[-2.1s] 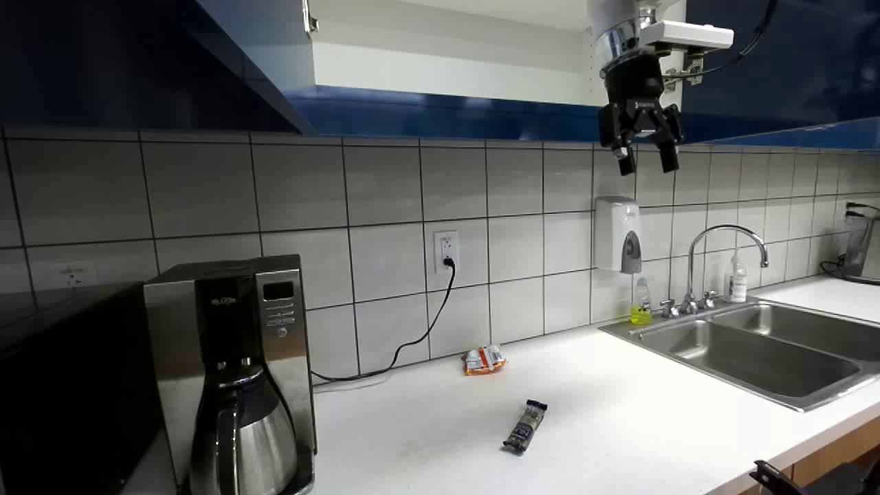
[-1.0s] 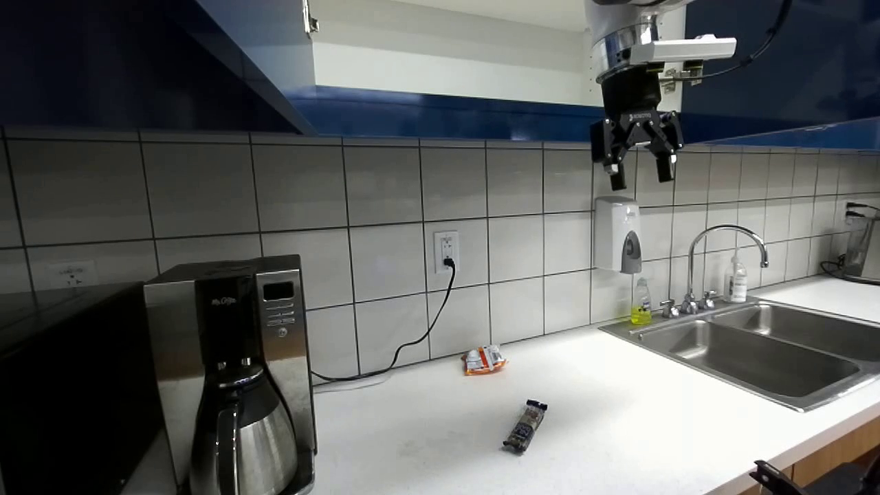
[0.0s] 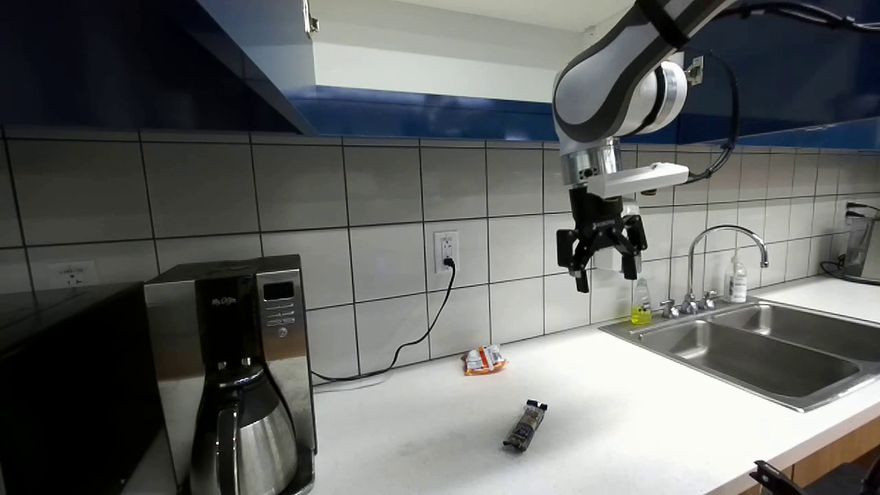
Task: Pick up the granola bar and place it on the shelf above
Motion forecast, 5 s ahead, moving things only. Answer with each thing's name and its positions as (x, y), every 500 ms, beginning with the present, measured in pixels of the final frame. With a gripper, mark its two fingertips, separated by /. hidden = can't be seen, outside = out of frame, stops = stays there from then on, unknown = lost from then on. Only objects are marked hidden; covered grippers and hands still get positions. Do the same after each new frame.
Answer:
gripper: (628, 279)/(586, 291) (609, 324)/(568, 336) (592, 360)/(553, 372) (572, 374)/(535, 387) (557, 386)/(521, 400) (556, 386)/(520, 400) (556, 387)/(520, 401) (551, 389)/(513, 401) (550, 393)/(508, 399) (553, 404)/(510, 407) (555, 413)/(512, 416)

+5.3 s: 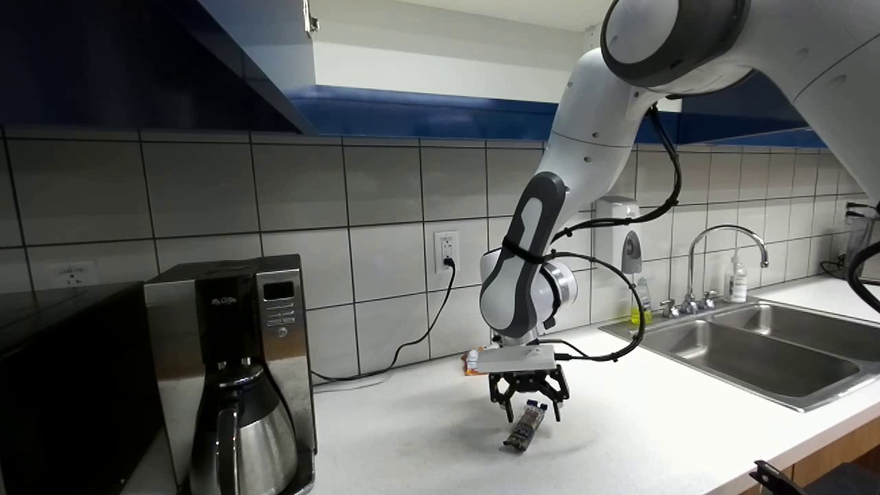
dark wrapped granola bar: (525, 426) (525, 426) (525, 426) (529, 426) (529, 426) (526, 421) (518, 405) (512, 392) (515, 391) (519, 389) (528, 382)
gripper: (557, 417)/(513, 420) (558, 421)/(515, 424) (559, 424)/(516, 427) (547, 429)/(522, 430) (539, 429)/(524, 430) (536, 425)/(520, 426) (524, 401)/(509, 402) (522, 394)/(507, 396) (519, 394)/(505, 399) (525, 389)/(511, 395) (537, 384)/(522, 392)

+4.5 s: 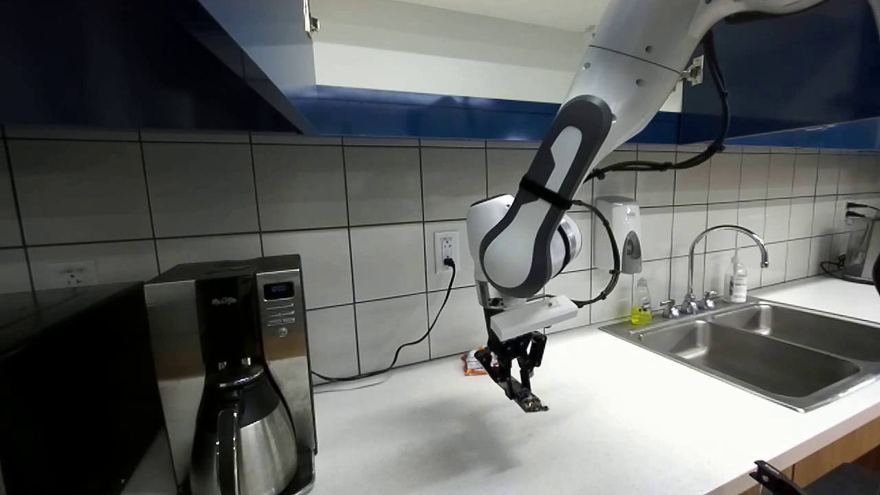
dark wrapped granola bar: (518, 389) (528, 383) (532, 362) (535, 322) (535, 275) (523, 230) (518, 191) (518, 157) (517, 123) (512, 88) (504, 66)
gripper: (525, 389)/(511, 395) (536, 385)/(521, 392) (542, 360)/(527, 368) (545, 320)/(529, 326) (543, 274)/(526, 279) (532, 228)/(514, 233) (526, 188)/(508, 193) (527, 156)/(508, 160) (525, 122)/(505, 126) (522, 86)/(502, 89) (512, 61)/(493, 63)

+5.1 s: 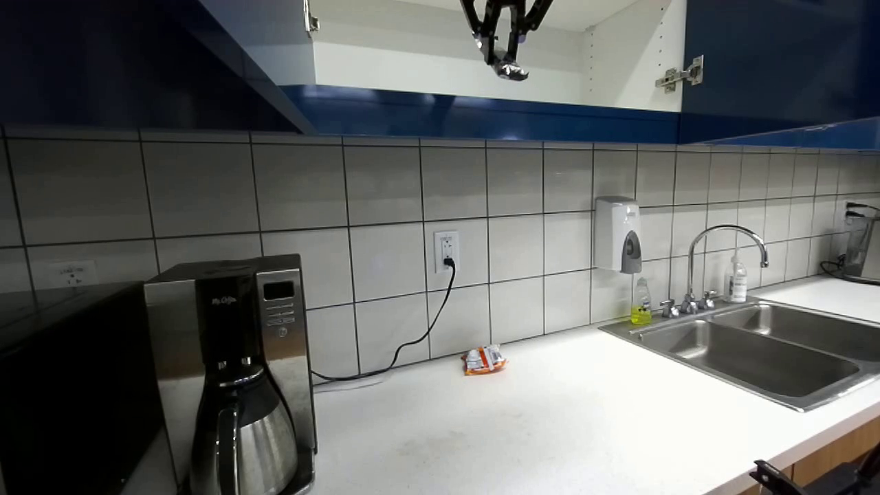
dark wrapped granola bar: (502, 60) (488, 62) (478, 71) (476, 80) (474, 88) stops
gripper: (509, 60)/(490, 62) (495, 64)/(477, 65) (487, 74)/(470, 75) (483, 82)/(467, 83) (479, 90)/(463, 90) (491, 91)/(455, 92) (495, 86)/(452, 88) (498, 84)/(453, 85) (508, 76)/(461, 77) (519, 82)/(470, 84) (535, 123)/(485, 128)

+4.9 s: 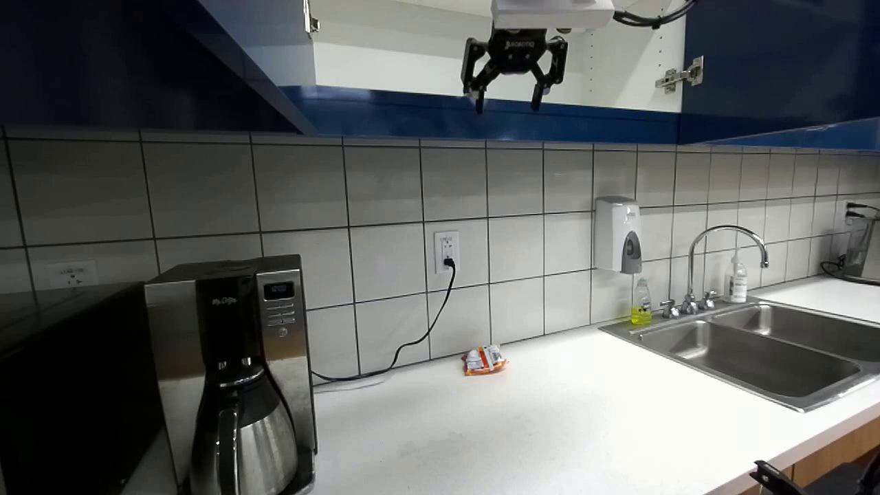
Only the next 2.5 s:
gripper: (531, 108)/(481, 112) (544, 176)/(495, 182) (555, 242)/(508, 254) (570, 300)/(526, 316) (582, 335)/(541, 355) (585, 348)/(546, 370)

